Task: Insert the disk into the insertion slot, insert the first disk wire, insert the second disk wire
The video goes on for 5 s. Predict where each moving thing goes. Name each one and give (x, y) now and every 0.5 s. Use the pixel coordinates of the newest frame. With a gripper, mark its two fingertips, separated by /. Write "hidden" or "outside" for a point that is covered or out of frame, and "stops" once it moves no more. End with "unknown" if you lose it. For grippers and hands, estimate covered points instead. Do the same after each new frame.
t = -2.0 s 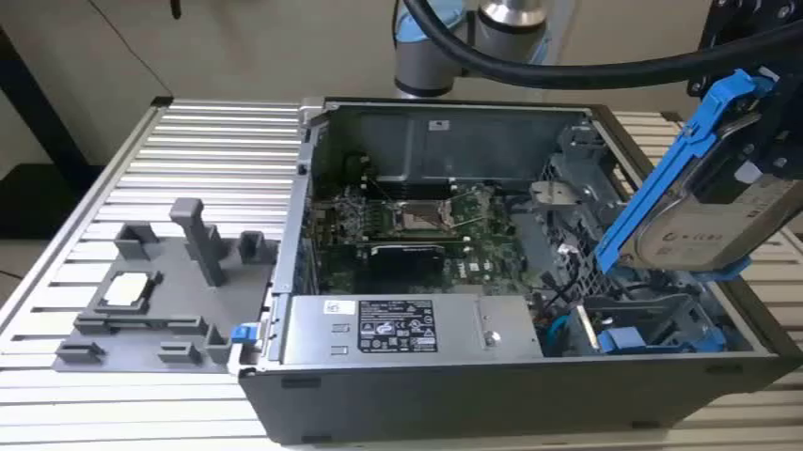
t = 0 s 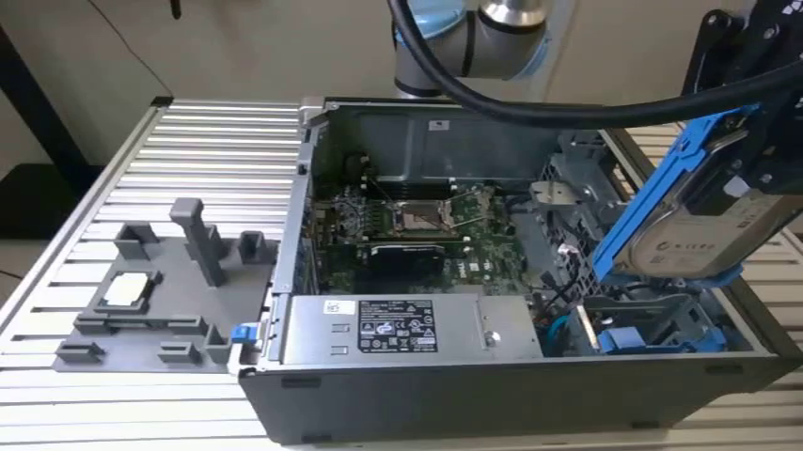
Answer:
hard disk in blue caddy: (706, 200) (703, 207) (700, 212) (697, 217) (694, 222) (691, 228) (688, 233) (685, 239) (682, 246) (679, 252) (676, 257)
gripper: (683, 186)/(703, 209) (680, 193)/(699, 216) (678, 199)/(697, 223) (676, 202)/(693, 226) (672, 203)/(689, 227) (671, 208)/(687, 232) (669, 216)/(685, 241) (667, 224)/(683, 249) (666, 231)/(681, 255) (665, 236)/(680, 261) (666, 241)/(681, 265)

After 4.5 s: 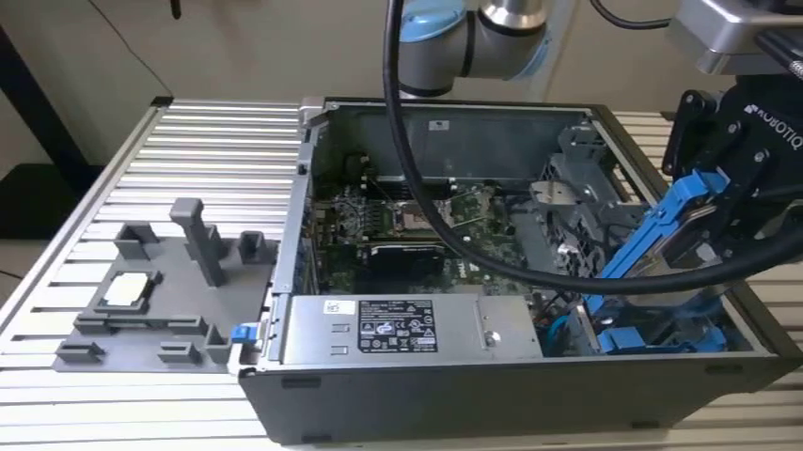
hard disk in blue caddy: (679, 252) (676, 257) (673, 263) (671, 268) (667, 274) (664, 281) (661, 289) (657, 297) (655, 299) stops
gripper: (665, 236)/(680, 261) (666, 241)/(681, 265) (665, 246)/(680, 270) (662, 251)/(677, 275) (659, 256)/(673, 280) (653, 263)/(667, 287) (648, 269)/(661, 293) (645, 269)/(661, 297) (642, 262)/(664, 302) (638, 252)/(659, 293) (641, 260)/(654, 287)

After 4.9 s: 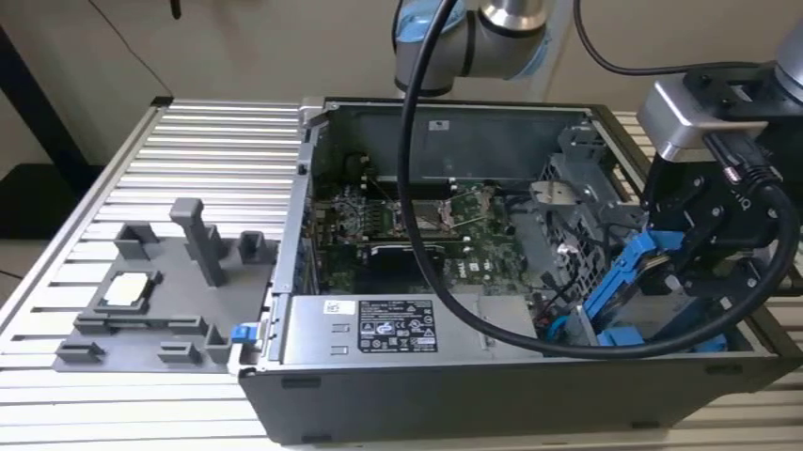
hard disk in blue caddy: (651, 296) (648, 303) (645, 310) (642, 318) stops
gripper: (640, 259)/(655, 287) (641, 261)/(653, 285) (640, 256)/(656, 289) (648, 245)/(665, 278) (652, 241)/(669, 274) (660, 236)/(678, 269) (674, 232)/(693, 265) (688, 228)/(707, 261) (688, 222)/(708, 254) (684, 225)/(705, 255) (678, 225)/(700, 255)

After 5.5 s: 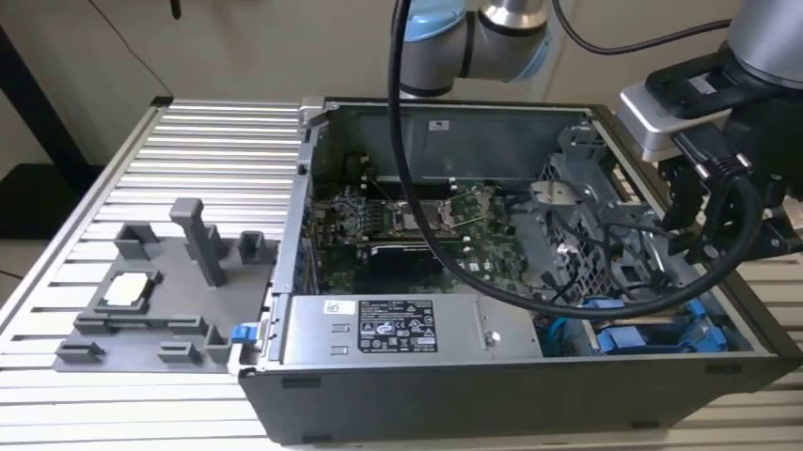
gripper: (674, 225)/(696, 255) (675, 224)/(697, 253) (673, 225)/(695, 254) (674, 229)/(697, 258) (673, 229)/(696, 258) (673, 230)/(695, 257) (677, 236)/(689, 251) (680, 240)/(686, 248) (680, 240)/(686, 248) (679, 242)/(686, 250) (678, 246)/(684, 254)

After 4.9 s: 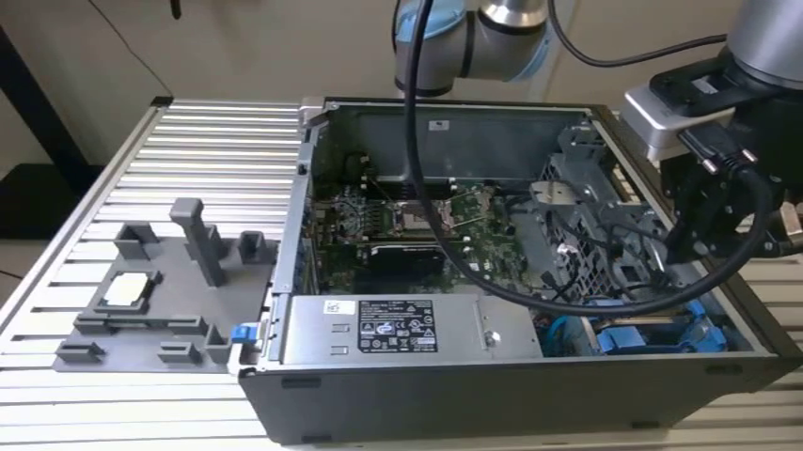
gripper: (678, 246)/(684, 254) (677, 249)/(683, 257) (676, 253)/(682, 261) (676, 257)/(682, 265) (674, 260)/(680, 269) (671, 264)/(676, 272) (669, 268)/(674, 276) (669, 270)/(674, 279) (671, 273)/(676, 281) stops

